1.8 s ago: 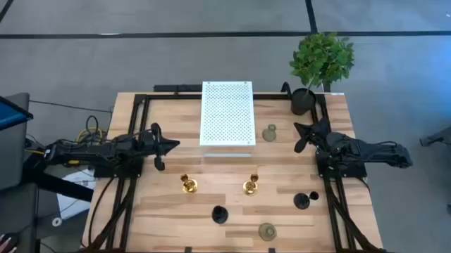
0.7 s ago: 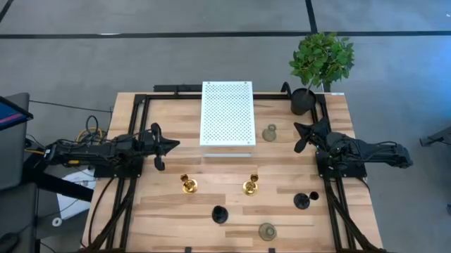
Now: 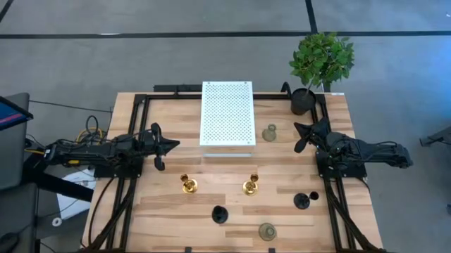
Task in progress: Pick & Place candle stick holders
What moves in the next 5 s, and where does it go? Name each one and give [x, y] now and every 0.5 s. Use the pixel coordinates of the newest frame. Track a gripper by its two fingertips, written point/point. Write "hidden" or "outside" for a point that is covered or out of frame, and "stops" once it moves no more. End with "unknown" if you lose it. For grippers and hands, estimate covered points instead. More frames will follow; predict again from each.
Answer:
robot's left gripper: [180, 142]/[180, 143] [180, 142]/[180, 142] [180, 142]/[179, 142] [179, 141]/[179, 142] [179, 141]/[179, 141] [179, 141]/[179, 141] [178, 136]/[178, 136] [199, 138]/[199, 138] [186, 132]/[186, 132] stops
robot's right gripper: [295, 123]/[295, 123] [295, 123]/[295, 123] [295, 121]/[295, 121] [294, 122]/[294, 122] [293, 123]/[293, 123] [287, 130]/[287, 130] [278, 134]/[278, 134] [281, 140]/[281, 140] [280, 139]/[280, 139] [274, 141]/[274, 141] [272, 140]/[276, 133]

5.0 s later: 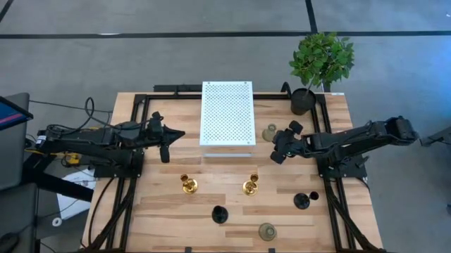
green glass candle holder: [269, 133] [268, 133] [268, 133] [268, 132] [271, 126] [272, 118] [267, 103] [257, 98] [248, 94] [241, 91] [240, 91]
robot's right gripper: [272, 140]/[276, 133] [267, 137]/[275, 128] [263, 132]/[271, 124] [264, 130]/[271, 125] [266, 131]/[270, 127] [273, 116]/[277, 111] [264, 100]/[268, 95] [242, 95]/[246, 90] [238, 93]/[241, 88] [241, 85]/[244, 81] [239, 86]/[243, 82]

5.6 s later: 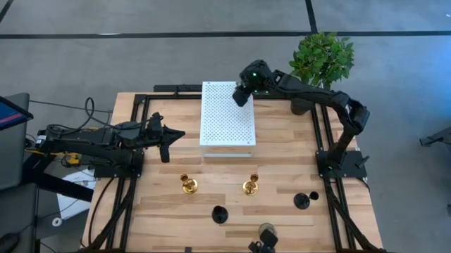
robot's right gripper: [237, 88]/[240, 84] [235, 88]/[241, 81] [237, 86]/[245, 75] [256, 93]/[262, 81] [278, 114]/[280, 108] [282, 123]/[282, 123] [286, 131]/[286, 131] [280, 155]/[280, 155] [277, 171]/[277, 171] [274, 180]/[274, 180] [269, 187]/[269, 187]

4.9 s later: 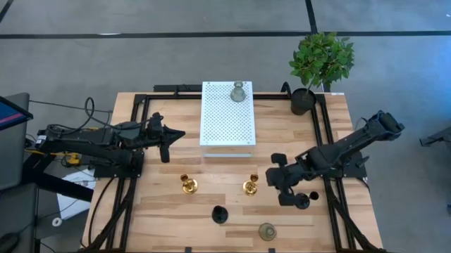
gold candlestick holder: [251, 185] [251, 185] [251, 185] [251, 185] [251, 185] [252, 187] [253, 188] [254, 190] [247, 174] [241, 138] [239, 110]
robot's right gripper: [269, 185]/[269, 185] [265, 188]/[265, 188] [263, 189]/[263, 189] [261, 185]/[261, 185] [255, 187]/[256, 182] [251, 190]/[252, 179] [249, 183]/[249, 179] [249, 185]/[249, 184] [243, 171]/[243, 169] [236, 128]/[236, 127] [238, 98]/[239, 97]

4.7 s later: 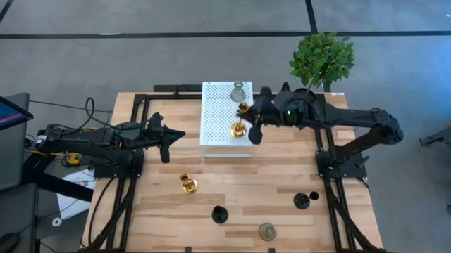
gold candlestick holder: [240, 122] [239, 103] [238, 98] [239, 100] stops
robot's right gripper: [237, 113]/[237, 112] [237, 94]/[237, 93] [235, 89]/[236, 88] [234, 92]/[235, 91] [235, 94]/[236, 91] [235, 97]/[239, 91] [245, 107]/[249, 98] [269, 136]/[269, 130] [289, 141]/[289, 141] [303, 156]/[303, 156] [318, 182]/[318, 182]

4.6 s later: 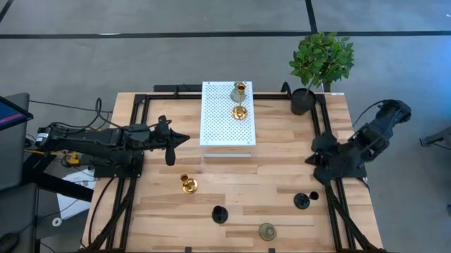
black candlestick holder: [305, 200] [305, 200] [305, 200] [305, 200] [305, 200] [296, 191] [275, 167] [254, 144] [242, 126] [240, 129] [240, 137]
robot's left gripper: [189, 137]/[189, 137] [189, 137]/[189, 137] [189, 137]/[189, 137] [189, 136]/[189, 137] [189, 137]/[189, 137] [189, 137]/[189, 137] [189, 137]/[189, 137] [189, 137]/[189, 137] [189, 137]/[189, 137] [189, 142]/[189, 142] [209, 148]/[209, 149]
robot's right gripper: [305, 162]/[305, 162] [321, 186]/[321, 186] [319, 191]/[321, 186] [313, 198]/[317, 190] [313, 196]/[313, 195] [312, 191]/[312, 191] [293, 166]/[293, 166] [263, 137]/[263, 137] [248, 120]/[248, 120] [252, 121]/[252, 120] [251, 130]/[251, 130]

